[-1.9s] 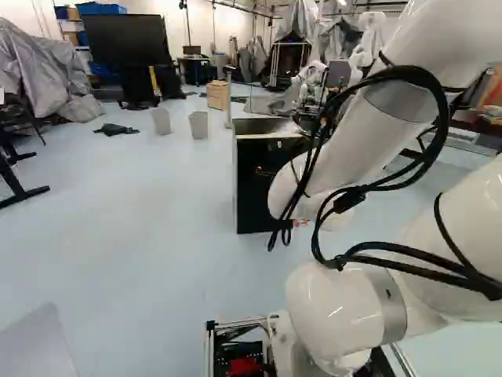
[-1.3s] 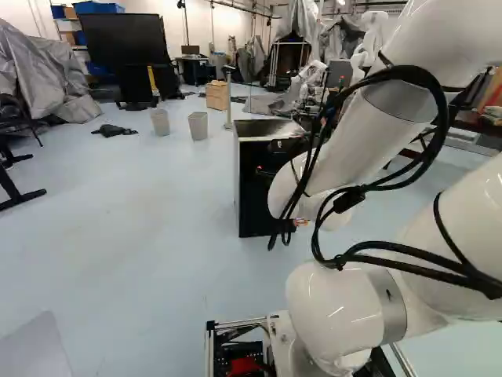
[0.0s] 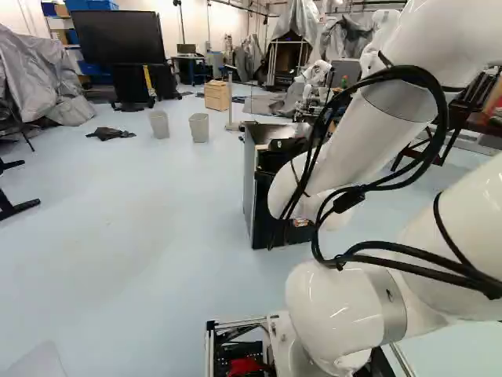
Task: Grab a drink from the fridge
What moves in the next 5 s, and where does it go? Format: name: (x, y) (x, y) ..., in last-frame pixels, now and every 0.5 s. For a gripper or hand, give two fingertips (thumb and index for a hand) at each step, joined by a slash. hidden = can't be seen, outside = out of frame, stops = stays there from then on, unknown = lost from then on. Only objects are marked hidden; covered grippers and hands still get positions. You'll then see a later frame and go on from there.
black mini fridge door: (296, 197) (303, 201) (309, 205) stops
robot's right gripper: (259, 166)/(293, 165) (259, 166)/(293, 165) (259, 166)/(293, 165) (257, 165)/(290, 164) (255, 160)/(288, 161) (256, 153)/(288, 158) (260, 153)/(292, 162) (265, 155)/(296, 165) (266, 154)/(296, 165) (264, 157)/(293, 167) (266, 163)/(294, 173)

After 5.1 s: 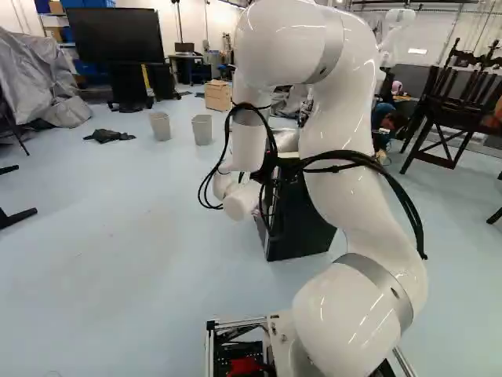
black mini fridge door: (312, 207) (312, 207) (312, 207) (312, 207) (313, 207) (317, 214) (323, 224) (329, 229) (336, 233) (343, 236) (353, 239)
robot's right gripper: (266, 164)/(294, 173) (268, 162)/(296, 173) (273, 161)/(300, 172) (278, 160)/(305, 172) (284, 162)/(311, 174) (293, 167)/(321, 179) (302, 173)/(333, 186) (313, 180)/(346, 194) (327, 187)/(363, 203) (344, 192)/(382, 212) (363, 197)/(403, 221)

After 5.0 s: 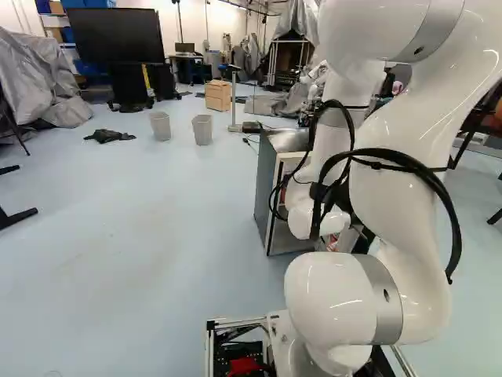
black mini fridge door: (353, 239) (365, 239) (376, 239) (386, 237) (393, 234) (398, 231) stops
robot's right gripper: (363, 197)/(403, 221) (385, 202)/(425, 229) (406, 205)/(445, 236) (424, 207)/(461, 240) (439, 205)/(472, 239) (453, 203)/(483, 238) (466, 202)/(493, 236) (458, 200)/(491, 234) (435, 192)/(475, 222) (405, 185)/(447, 209) (374, 180)/(415, 197)

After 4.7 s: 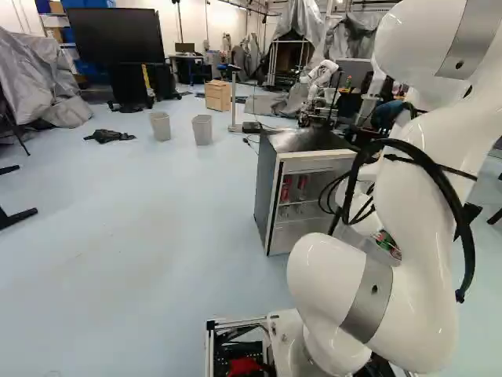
white game controller: hidden hidden hidden hidden hidden hidden (5, 299) (8, 336) hidden hidden hidden
hand on the left: outside outside outside outside outside outside (0, 265)/(16, 282) (0, 295)/(3, 306) outside outside outside
hand on the right: outside outside outside outside outside outside (1, 345)/(24, 299) (2, 372)/(28, 311) outside outside outside
robot's right gripper: (393, 183)/(435, 204) (363, 177)/(402, 192) (340, 173)/(376, 183) (317, 172)/(348, 177) (301, 175)/(328, 176) (297, 181)/(323, 182) (296, 187)/(321, 188) (294, 192)/(318, 193) (292, 194)/(315, 195) (291, 191)/(313, 191) (289, 188)/(311, 186)

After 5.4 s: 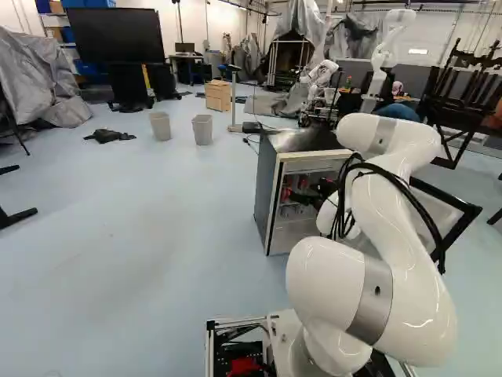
robot's right gripper: (288, 186)/(308, 183) (285, 186)/(304, 182) (283, 185)/(301, 180) (283, 186)/(301, 179) (282, 190)/(300, 183) (279, 190)/(297, 182) (278, 188)/(293, 181) (281, 184)/(287, 181) (281, 186)/(288, 183) (283, 185)/(289, 183) (288, 184)/(294, 182)

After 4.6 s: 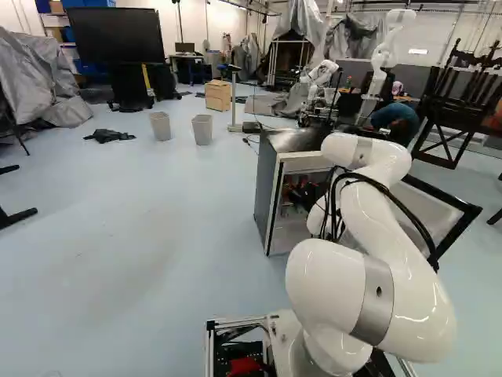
red soda can: (288, 193) (293, 193) (299, 193) (304, 192) (307, 189) (311, 185) (314, 179) (316, 173) (319, 168) (320, 163) (321, 154)
hand on the right: outside outside outside (1, 364)/(2, 336) (1, 354)/(2, 323) (0, 344)/(2, 310) (0, 350)/(1, 316) (0, 361)/(0, 328) (0, 359)/(0, 324) (0, 355)/(1, 321) (0, 354)/(1, 319)
robot's right gripper: (284, 185)/(290, 183) (289, 184)/(296, 182) (294, 184)/(302, 182) (301, 183)/(309, 182) (306, 181)/(314, 181) (307, 175)/(316, 174) (309, 168)/(318, 167) (310, 161)/(320, 160) (312, 157)/(322, 155) (313, 152)/(323, 150) (314, 143)/(324, 141)

